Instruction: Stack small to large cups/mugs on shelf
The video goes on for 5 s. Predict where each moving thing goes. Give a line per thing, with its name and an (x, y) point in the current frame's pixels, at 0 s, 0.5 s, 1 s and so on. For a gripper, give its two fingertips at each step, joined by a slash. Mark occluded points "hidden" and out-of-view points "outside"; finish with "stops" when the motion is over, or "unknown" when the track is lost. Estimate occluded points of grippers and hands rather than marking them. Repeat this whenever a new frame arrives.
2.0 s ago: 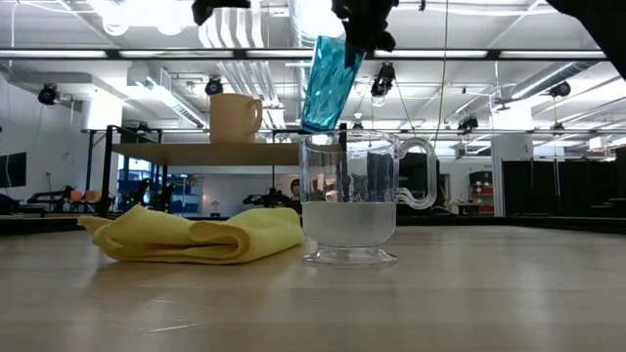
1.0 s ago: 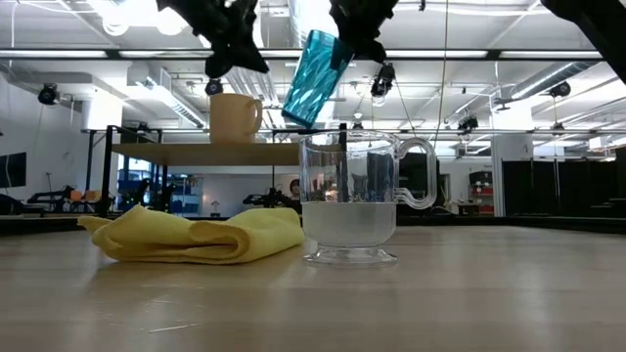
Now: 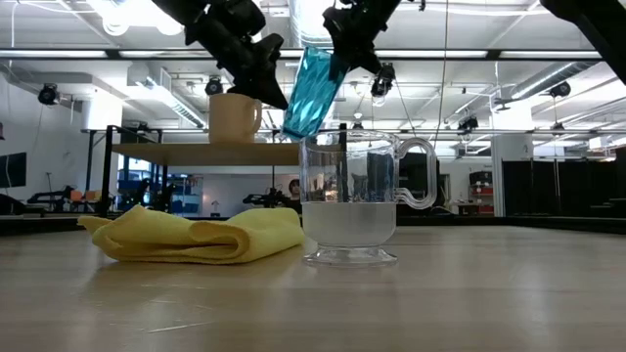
robot's left gripper: (284, 105)/(284, 105) (289, 101)/(289, 101) (291, 96)/(291, 96) (291, 91)/(291, 91) (287, 94)/(287, 94) (278, 95)/(278, 95) (249, 37)/(249, 37) (236, 28)/(236, 28) (236, 32)/(236, 32) stops
robot's right gripper: (325, 78)/(325, 78) (313, 67)/(315, 70) (313, 70)/(315, 73) (310, 69)/(313, 73) (314, 75)/(317, 78) (311, 69)/(314, 72) (289, 22)/(291, 26) (243, 59)/(243, 59) (225, 83)/(225, 83) (225, 97)/(225, 97) (231, 98)/(231, 98)

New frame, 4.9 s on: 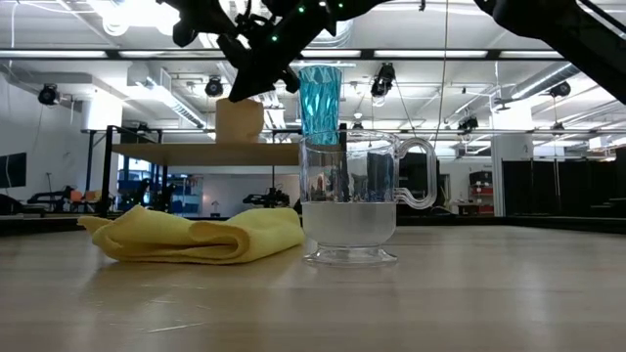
robot's left gripper: (237, 33)/(237, 33) (234, 32)/(234, 32) (197, 18)/(197, 18) outside (277, 29)/(277, 29) (308, 55)/(311, 49) (314, 118)/(325, 104) (314, 125)/(326, 112) (308, 129)/(318, 118) (298, 138)/(303, 133) (301, 154)/(306, 149)
robot's right gripper: (231, 97)/(231, 97) (237, 49)/(237, 49) (318, 22)/(318, 22) outside outside outside stops

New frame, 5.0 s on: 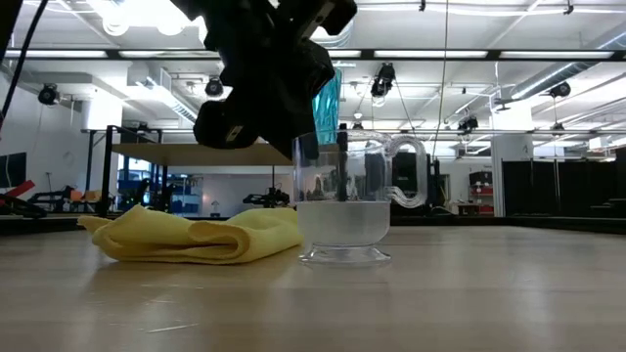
clear glass mug: (350, 195) (314, 130) (227, 85) (164, 72) (175, 103) (175, 121) (178, 125) stops
robot's left gripper: (301, 154)/(306, 149) (284, 121)/(284, 121) (161, 50)/(161, 50) (159, 58)/(159, 58) (169, 88)/(169, 88) (169, 110)/(169, 110) (167, 119)/(170, 119) (177, 89)/(181, 87) (157, 17)/(162, 13) outside outside

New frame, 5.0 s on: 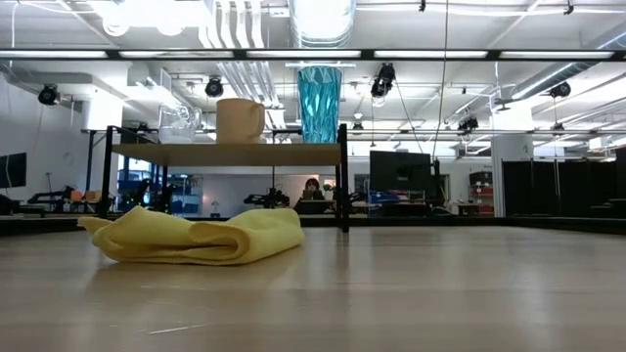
robot's left gripper: outside outside outside outside (129, 67)/(132, 60) (124, 94)/(130, 90) (116, 124)/(123, 122) (117, 138)/(124, 136) (117, 141)/(124, 139) (125, 89)/(131, 88) (142, 59)/(146, 56)
robot's right gripper: outside outside outside outside outside outside outside outside (487, 2)/(487, 2) stops

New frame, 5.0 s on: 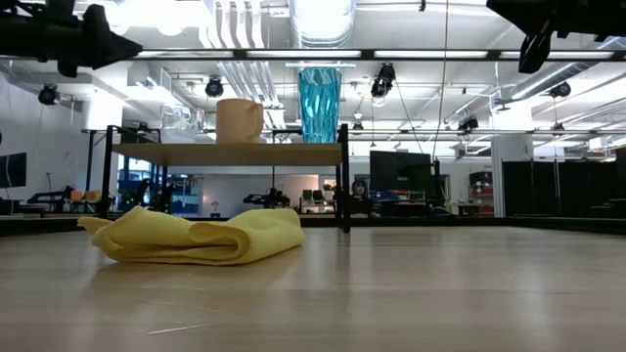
robot's left gripper: (142, 59)/(146, 56) (155, 52)/(159, 49) (165, 16)/(169, 12) outside outside outside (220, 14)/(219, 5) (184, 36)/(182, 27) (157, 66)/(152, 57) (152, 84)/(146, 76) (151, 89)/(145, 80)
robot's right gripper: (487, 2)/(487, 2) (487, 1)/(487, 1) (487, 1)/(487, 1) (486, 6)/(486, 6) outside outside outside outside outside outside (503, 12)/(503, 12)

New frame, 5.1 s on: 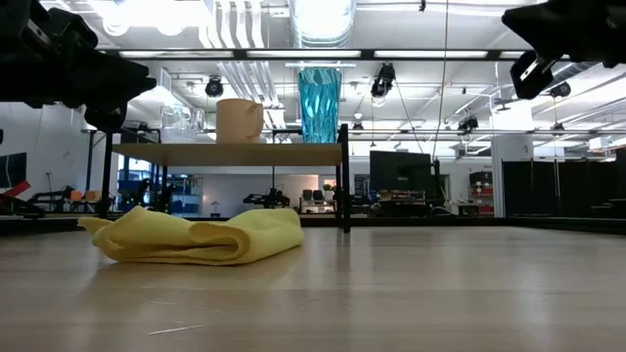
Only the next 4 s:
robot's right gripper: (504, 18)/(504, 18) (518, 12)/(518, 12) (519, 6)/(519, 6) (509, 82)/(509, 82) stops

